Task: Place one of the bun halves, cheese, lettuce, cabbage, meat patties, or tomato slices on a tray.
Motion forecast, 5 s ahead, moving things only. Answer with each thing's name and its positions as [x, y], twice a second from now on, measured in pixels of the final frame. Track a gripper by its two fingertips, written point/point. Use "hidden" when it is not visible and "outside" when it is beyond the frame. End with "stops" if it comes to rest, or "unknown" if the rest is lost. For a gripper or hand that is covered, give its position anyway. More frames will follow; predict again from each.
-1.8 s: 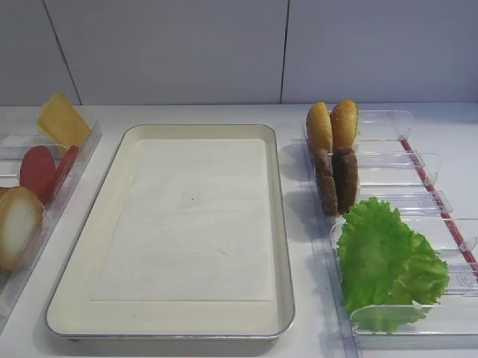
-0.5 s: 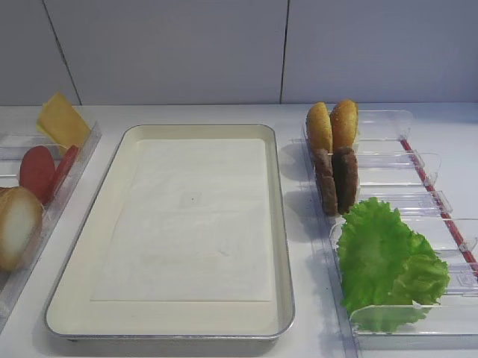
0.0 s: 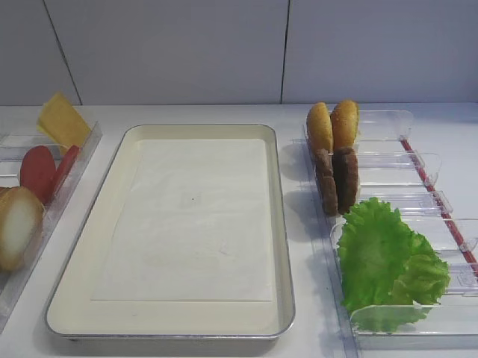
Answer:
toasted bun half with pale cut face: [18, 228] [18, 228] [18, 228] [18, 228] [18, 228] [18, 228] [18, 228] [13, 201] [40, 187] [99, 194] [163, 208]
robot's left gripper: outside outside outside/[20, 184] outside/[30, 192] outside/[31, 199] [1, 208]/[29, 208] [7, 206]/[22, 206] outside/[7, 172] [12, 152]/[25, 149] [98, 157]/[106, 151] [150, 191]/[156, 184]

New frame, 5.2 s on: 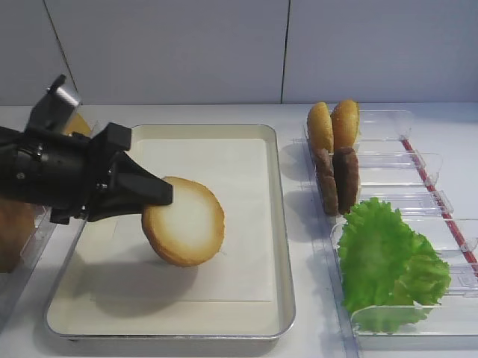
toasted bun half with pale cut face: [183, 222] [181, 228] [179, 234] [175, 240] [173, 246] stops
robot's left gripper: [170, 205]/[177, 199] [168, 215]/[175, 210] [164, 217]/[171, 212] [157, 229]/[182, 213] [147, 236]/[176, 223] [145, 231]/[175, 225] [121, 219]/[151, 224] [55, 148]/[87, 157] [19, 106]/[55, 118] outside outside

